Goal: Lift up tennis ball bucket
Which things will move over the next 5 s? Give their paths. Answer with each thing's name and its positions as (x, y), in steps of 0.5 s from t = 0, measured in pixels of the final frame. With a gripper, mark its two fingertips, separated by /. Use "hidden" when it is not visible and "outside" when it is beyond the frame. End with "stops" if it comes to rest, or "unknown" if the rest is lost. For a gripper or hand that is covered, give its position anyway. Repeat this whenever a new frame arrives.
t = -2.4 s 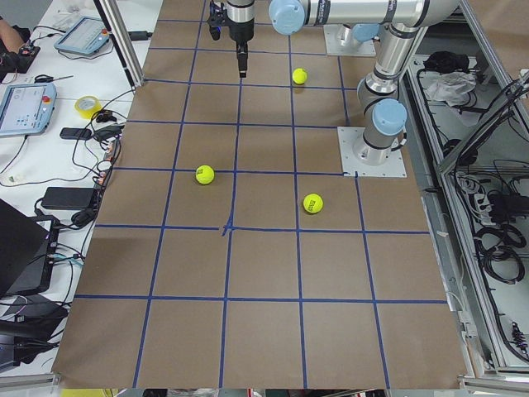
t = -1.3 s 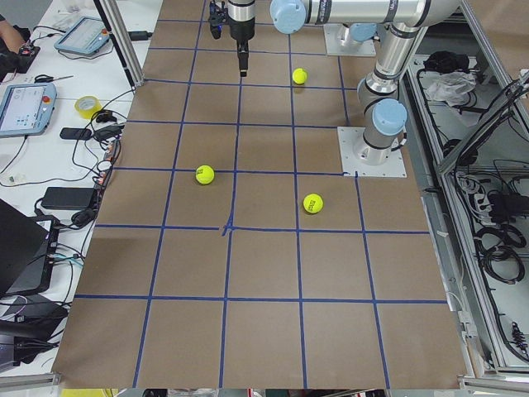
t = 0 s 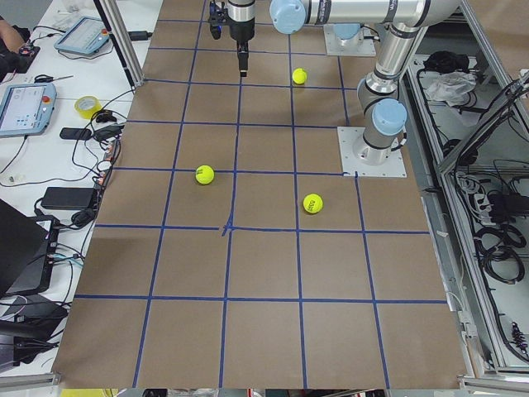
white and blue tennis ball can: hidden hidden hidden hidden hidden hidden (207, 25) (212, 37) (220, 55) (226, 66) (233, 77)
right gripper: (244, 76)/(244, 68) (244, 77)/(244, 69) (245, 78)/(245, 70) (244, 79)/(244, 71) (244, 80)/(244, 71) (243, 81)/(243, 73) (242, 83)/(242, 75) (240, 88)/(241, 79) (239, 94)/(240, 84) stops
left gripper: outside outside outside outside outside outside (199, 23)/(216, 23) (204, 35)/(221, 35) (211, 54)/(229, 54) (217, 65)/(235, 65) (224, 76)/(241, 76)

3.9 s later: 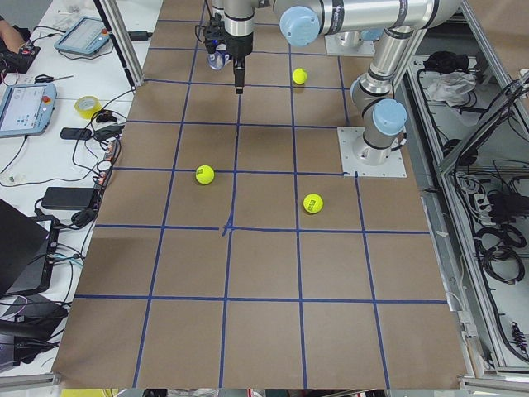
white and blue tennis ball can: (219, 53) (225, 64) (231, 75) (238, 85) (238, 89) stops
right gripper: (239, 93)/(240, 84) (239, 94)/(240, 85) (239, 94)/(240, 85) (240, 94)/(241, 85) (240, 94)/(241, 85) (239, 95)/(240, 86) (238, 97)/(239, 87) (234, 99)/(235, 90) (231, 101)/(233, 92) stops
left gripper: (210, 51)/(228, 51) (216, 63)/(234, 63) (222, 74)/(240, 74) (229, 85)/(246, 85) (227, 79)/(247, 79) (225, 74)/(248, 74) outside outside outside outside outside

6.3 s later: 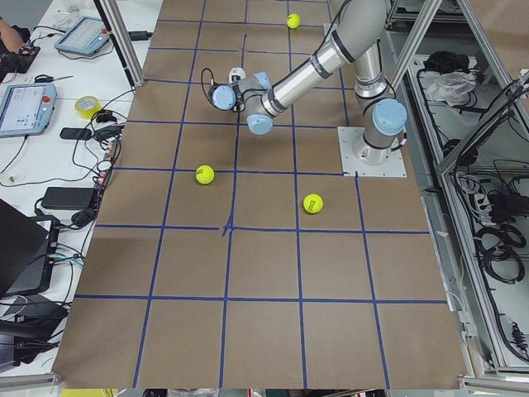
white and blue tennis ball can: (237, 91) (233, 87) (222, 82) (206, 78) (203, 80) (209, 86) (213, 91) stops
right gripper: (235, 104)/(235, 96) (229, 99)/(230, 94) (219, 90)/(219, 86) (205, 79)/(205, 74) (202, 76)/(202, 71) (206, 77)/(206, 72) (210, 77)/(210, 71) (212, 69)/(213, 63) (215, 62)/(215, 54) (220, 60)/(221, 51) (231, 67)/(231, 58)

